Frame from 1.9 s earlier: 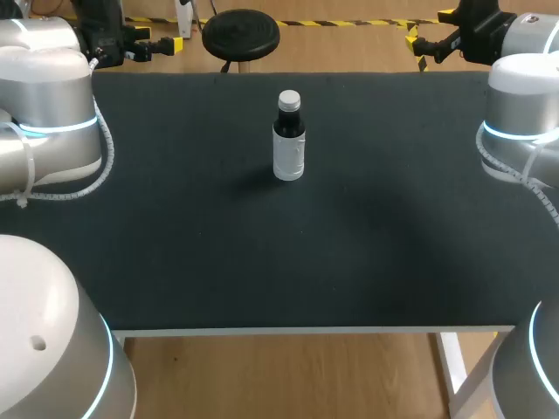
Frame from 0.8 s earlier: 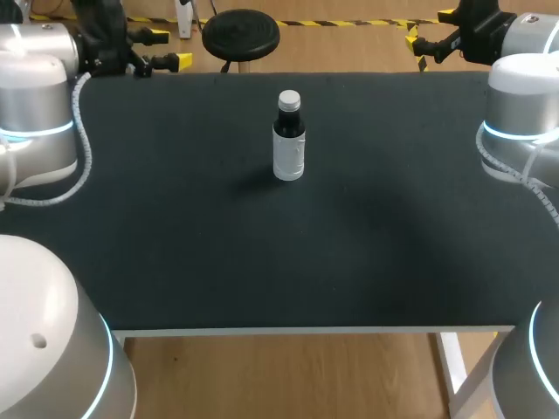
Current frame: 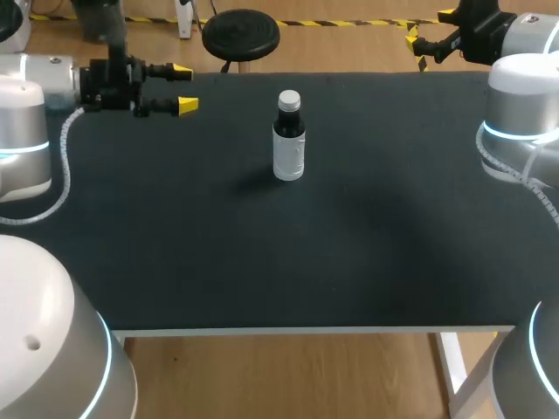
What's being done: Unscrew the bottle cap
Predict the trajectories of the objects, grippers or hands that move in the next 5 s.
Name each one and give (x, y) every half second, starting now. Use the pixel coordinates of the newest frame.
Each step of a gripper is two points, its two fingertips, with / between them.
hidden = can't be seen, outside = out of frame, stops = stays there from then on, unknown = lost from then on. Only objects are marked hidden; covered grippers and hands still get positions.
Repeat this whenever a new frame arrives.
robot's left gripper: (194, 74)/(198, 99) (216, 89)/(215, 115) (241, 99)/(238, 128) (258, 101)/(254, 129) (273, 103)/(269, 131) (284, 105)/(280, 133) (293, 105)/(288, 132) (299, 102)/(293, 128) (298, 102)/(292, 128) (299, 105)/(295, 124) (297, 107)/(295, 119)

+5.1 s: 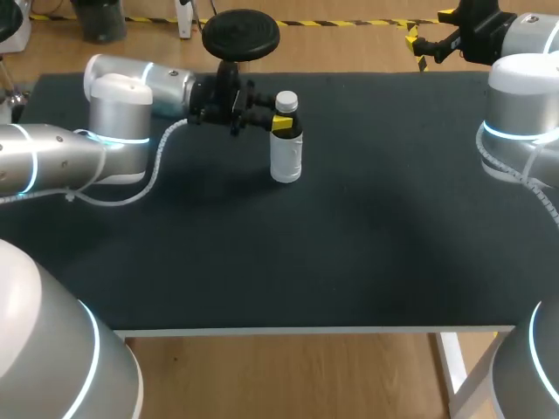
robot's right gripper: (406, 39)/(435, 17) (406, 39)/(435, 17) (406, 39)/(435, 17) (406, 39)/(435, 17) (406, 39)/(435, 17) (390, 44)/(411, 20) (374, 57)/(381, 33) (345, 75)/(346, 51) (324, 82)/(326, 59) (300, 90)/(303, 66) (292, 95)/(296, 71)

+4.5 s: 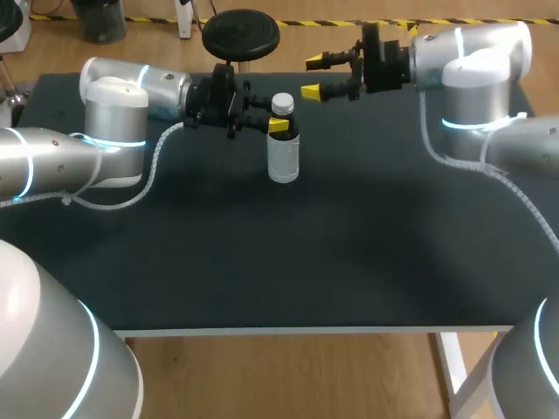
robot's right gripper: (300, 90)/(303, 66) (292, 95)/(296, 71) (289, 101)/(293, 77) (282, 106)/(286, 82) (277, 108)/(281, 84) (275, 110)/(279, 85) (275, 104)/(276, 93) (280, 105)/(278, 94) (279, 104)/(272, 92) (284, 104)/(274, 94) (286, 106)/(273, 97)

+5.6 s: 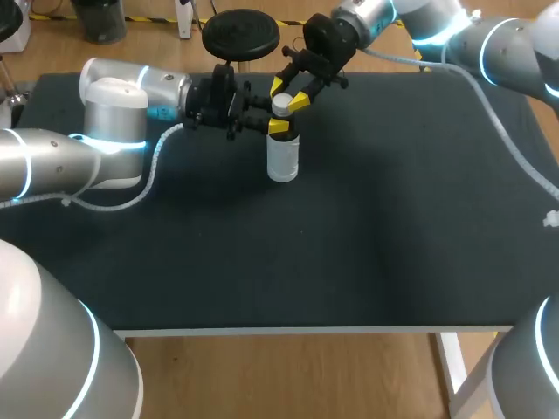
robot's right gripper: (287, 109)/(272, 100) (290, 112)/(267, 100) (300, 94)/(272, 75) (302, 92)/(280, 72) (302, 93)/(284, 71) (296, 97)/(287, 72) (287, 102)/(287, 76) (278, 105)/(287, 78) (276, 107)/(285, 81) (275, 108)/(284, 82) (275, 103)/(279, 90)

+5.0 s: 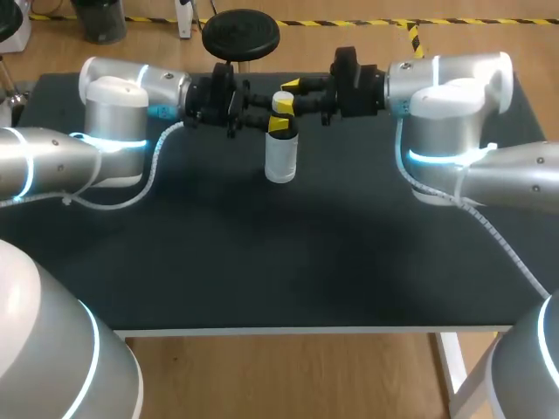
white bottle cap: (283, 102) (284, 103) (284, 102) (287, 92) (307, 77) (338, 76) (370, 85) (386, 97) (380, 114) (373, 132) (369, 142)
robot's right gripper: (275, 103)/(279, 90) (277, 105)/(278, 92) (280, 106)/(275, 93) (285, 100)/(276, 88) (300, 81)/(291, 70) (350, 71)/(344, 59) (382, 83)/(380, 71) (376, 100)/(379, 88) (369, 121)/(373, 110) (365, 135)/(369, 125) (363, 147)/(368, 138)

